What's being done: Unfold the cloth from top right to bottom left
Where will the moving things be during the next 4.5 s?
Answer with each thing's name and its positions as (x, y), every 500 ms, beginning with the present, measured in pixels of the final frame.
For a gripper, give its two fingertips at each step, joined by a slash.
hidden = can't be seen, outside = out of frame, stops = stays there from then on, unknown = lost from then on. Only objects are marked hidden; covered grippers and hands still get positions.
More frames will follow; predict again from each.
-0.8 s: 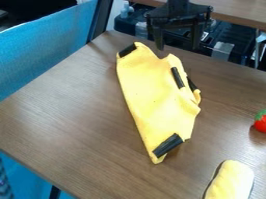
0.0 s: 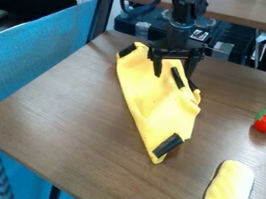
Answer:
yellow cloth with black taped corners: (157, 98) (157, 98) (157, 98) (157, 99) (157, 100) (156, 101) (140, 99) (124, 103) (111, 111) (101, 117)
yellow toy corn: hidden hidden hidden hidden (168, 81) (168, 81) (168, 81) (165, 82) (159, 83) (154, 84)
black robot gripper: (158, 76)/(188, 77) (164, 77)/(185, 78) (171, 78)/(183, 79) (173, 75)/(178, 75) (157, 53)/(162, 53) (121, 66)/(126, 65) (72, 84)/(78, 84) (39, 92)/(47, 92) (17, 96)/(26, 97) (0, 99)/(10, 102)

